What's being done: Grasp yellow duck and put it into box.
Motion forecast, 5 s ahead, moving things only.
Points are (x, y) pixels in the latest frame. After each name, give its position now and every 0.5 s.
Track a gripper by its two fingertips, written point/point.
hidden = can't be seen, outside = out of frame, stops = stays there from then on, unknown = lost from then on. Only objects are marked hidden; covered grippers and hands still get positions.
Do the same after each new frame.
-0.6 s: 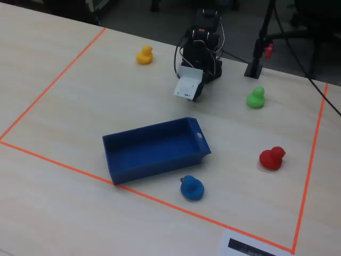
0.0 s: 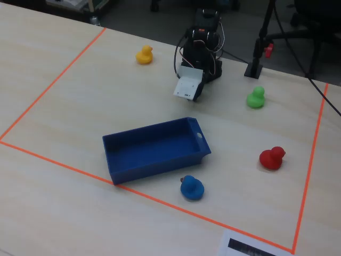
gripper: (190, 101)/(191, 101) (190, 101)/(191, 101) (189, 101)/(190, 101) (189, 101)/(190, 101) (189, 101)/(189, 101) (178, 73)/(178, 73) (109, 19)/(111, 23) (139, 12)/(131, 27) (156, 28)/(143, 43) (154, 39)/(142, 52) (159, 48)/(149, 62)

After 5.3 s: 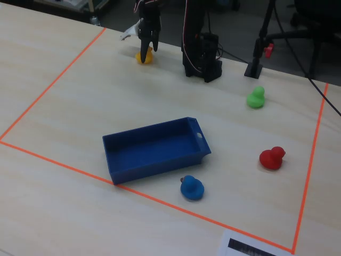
yellow duck: (144, 55) (144, 54) (143, 53) (124, 45) (126, 59) (157, 109) (163, 129) (162, 136) (162, 146) (162, 155) (163, 157)
blue box: (156, 150) (156, 150) (156, 150) (156, 150) (156, 150) (154, 157) (151, 165) (150, 168) stops
gripper: (155, 52)/(144, 66) (152, 53)/(142, 68) (150, 57)/(146, 62) (132, 45)/(130, 47) (118, 52)/(119, 54) (164, 118)/(167, 120) (163, 139)/(166, 141) (160, 130)/(163, 132) (163, 150)/(167, 152) (151, 143)/(167, 151) (149, 80)/(149, 80)

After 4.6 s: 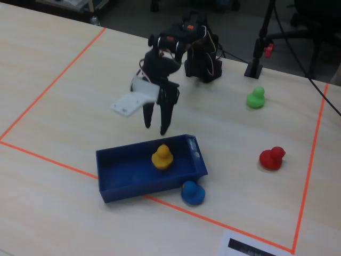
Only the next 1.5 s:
gripper: (147, 132)/(158, 137) (163, 84)/(163, 84) (185, 98)/(185, 98) (187, 100)/(188, 100)

